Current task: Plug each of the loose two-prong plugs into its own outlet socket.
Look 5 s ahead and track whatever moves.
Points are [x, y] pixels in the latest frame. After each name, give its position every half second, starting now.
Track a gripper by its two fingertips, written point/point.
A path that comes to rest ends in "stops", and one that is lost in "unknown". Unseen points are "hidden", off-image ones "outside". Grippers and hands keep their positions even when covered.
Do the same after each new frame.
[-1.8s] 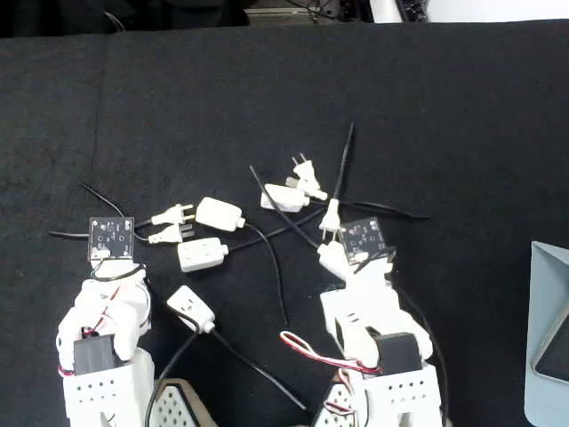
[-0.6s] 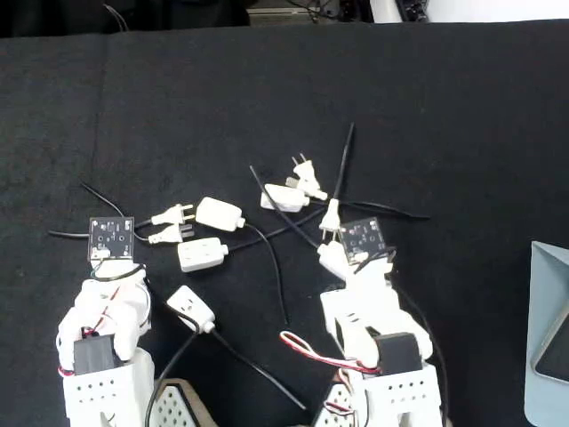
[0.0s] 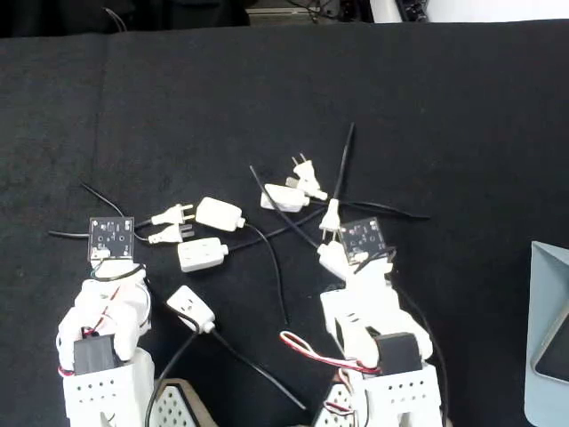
right gripper: [353, 271]/[362, 270] [356, 270]/[364, 268] [355, 259]/[364, 257] [349, 236]/[360, 233] [335, 203]/[352, 200] [326, 218]/[353, 213] [328, 221]/[360, 217] [330, 220]/[362, 216] [323, 222]/[352, 218] [321, 221]/[347, 218] [321, 220]/[340, 216]

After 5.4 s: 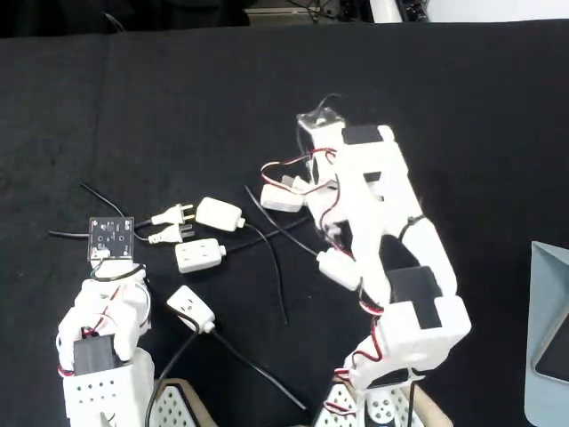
white outlet socket with black cord: [199, 255] [199, 255] [199, 255] [199, 255] [199, 255] [199, 255] [199, 255] [199, 255] [202, 254] [210, 252] [217, 250]
white outlet socket with black cord: [284, 198] [284, 198] [284, 198] [284, 198] [284, 198] [284, 198] [284, 198] [284, 198] [284, 196] [284, 191] [284, 186]
left gripper: [110, 267]/[119, 267] [110, 267]/[119, 267] [109, 265]/[118, 265] [131, 231]/[139, 230] [158, 189]/[167, 188] [195, 205]/[208, 221] [183, 223]/[207, 232] [161, 242]/[196, 247] [178, 261]/[217, 276] [193, 256]/[226, 274] [208, 251]/[235, 272]
right gripper: [320, 215]/[338, 209] [317, 219]/[335, 212] [309, 193]/[327, 187] [270, 214]/[286, 205] [222, 247]/[236, 237] [227, 251]/[241, 240] [255, 232]/[270, 222] [300, 202]/[316, 195] stops

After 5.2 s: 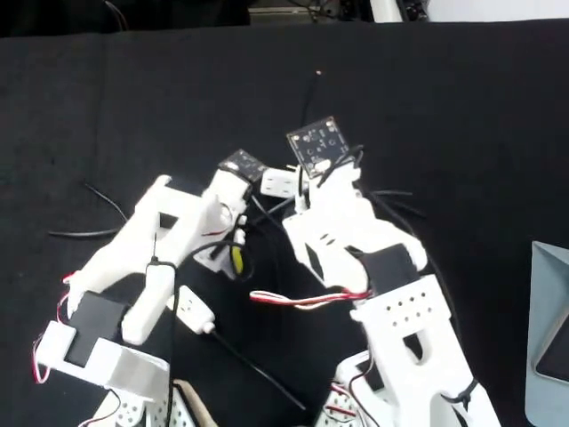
white two-prong plug with black cord: hidden [251, 219] [224, 230] [207, 241] [209, 243] [209, 242] [209, 242] [211, 244] [215, 249] [224, 257] hidden
left gripper: [213, 249]/[239, 271] [147, 243]/[182, 254] [112, 259]/[152, 256] [108, 273]/[148, 264] [108, 274]/[148, 266] [108, 274]/[148, 266] [108, 274]/[148, 266] [108, 274]/[148, 266] [119, 264]/[157, 258] [169, 215]/[199, 219] [202, 247]/[231, 243]
right gripper: [303, 203]/[320, 197] [263, 219]/[278, 210] [219, 238]/[233, 226] [202, 248]/[216, 236] [203, 250]/[217, 238] [203, 249]/[217, 237] [203, 250]/[217, 237] [204, 251]/[219, 238] [209, 256]/[223, 244] [219, 264]/[233, 252] [224, 268]/[238, 256]

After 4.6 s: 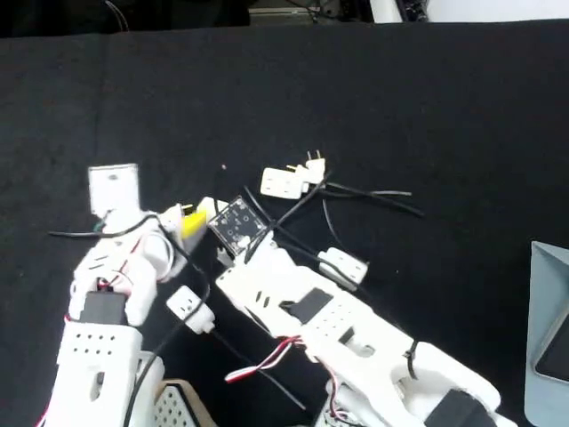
white two-prong plug with black cord: [226, 259] hidden [230, 264] [222, 258] [228, 260] [225, 257] [217, 242] [222, 256] [224, 260] [227, 262] [230, 267]
left gripper: [180, 206]/[207, 212] [207, 258]/[237, 251] [169, 235]/[195, 228] [133, 248]/[161, 230] [134, 252]/[163, 236] [135, 258]/[165, 243] [135, 260]/[165, 245] [135, 260]/[165, 245] [126, 260]/[156, 244] stops
right gripper: [220, 266]/[235, 254] [225, 269]/[239, 256] [224, 270]/[238, 258] [216, 264]/[230, 252] [221, 266]/[236, 254] [218, 263]/[233, 251] [212, 250]/[226, 238] [217, 263]/[231, 251] [219, 266]/[233, 254] [221, 268]/[236, 255] [224, 274]/[239, 262]

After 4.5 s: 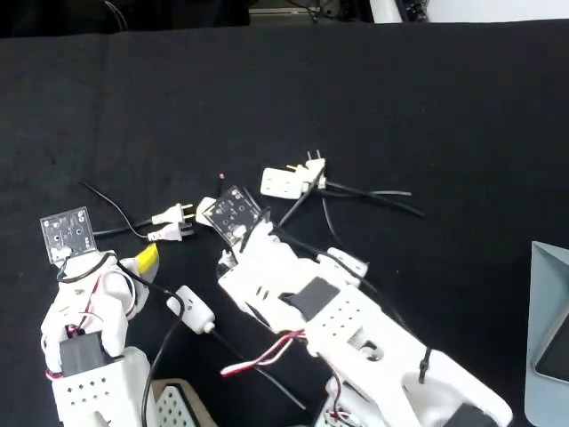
white two-prong plug with black cord: [227, 262] [230, 267] [233, 273] [233, 273] [238, 274] [239, 274] [239, 274] [239, 274] [239, 274] hidden hidden
white outlet socket with black cord: hidden hidden hidden hidden [248, 269] [248, 269] [248, 269] [247, 267] [242, 261] [236, 261] [230, 261]
left gripper: [126, 260]/[156, 244] [126, 260]/[156, 244] [126, 260]/[156, 244] [134, 263]/[174, 249] [169, 275]/[214, 271] [194, 281]/[238, 284] [210, 284]/[253, 293] [217, 277]/[254, 289] [222, 262]/[250, 273] [218, 262]/[243, 274] [215, 263]/[236, 275]
right gripper: [221, 268]/[236, 255] [224, 274]/[239, 262] [228, 280]/[242, 268] [228, 280]/[243, 266] [246, 263]/[268, 245] [268, 247]/[295, 231] [284, 236]/[316, 222] [297, 228]/[329, 217] [332, 202]/[365, 200] [336, 199]/[369, 197] [339, 196]/[372, 195]

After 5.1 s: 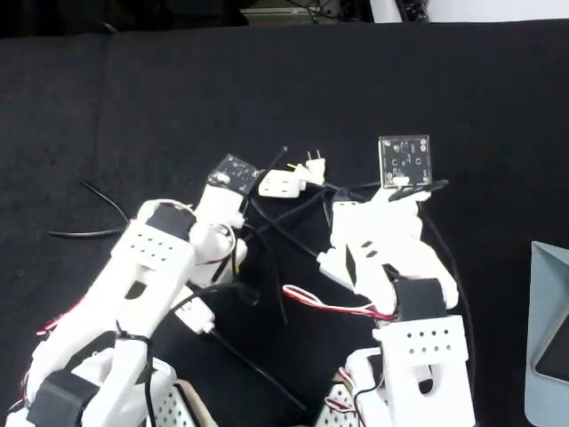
white two-prong plug with black cord: hidden hidden hidden hidden hidden hidden hidden [146, 187] [136, 149] hidden hidden
white outlet socket with black cord: [229, 261] [180, 259] [132, 258] [107, 197] [142, 178] [170, 184] [160, 197] [158, 190] [150, 151] stops
white brass-pronged plug with black cord: hidden hidden [172, 215] [172, 215] [172, 215] [172, 215] [172, 215] [171, 207] [166, 166] stops
left gripper: [214, 263]/[235, 275] [164, 267]/[186, 278] [114, 270]/[138, 282] [96, 216]/[121, 225] [127, 186]/[160, 189] [149, 180]/[194, 178] [133, 201]/[180, 205] [122, 207]/[156, 208] [120, 166]/[149, 167] [128, 164]/[157, 169] [134, 161]/[160, 169]
right gripper: [340, 196]/[373, 195] [338, 196]/[371, 195] [337, 196]/[370, 195] [337, 196]/[370, 195] [337, 196]/[370, 195] [337, 196]/[370, 195] [335, 196]/[368, 195] [325, 199]/[358, 196] stops

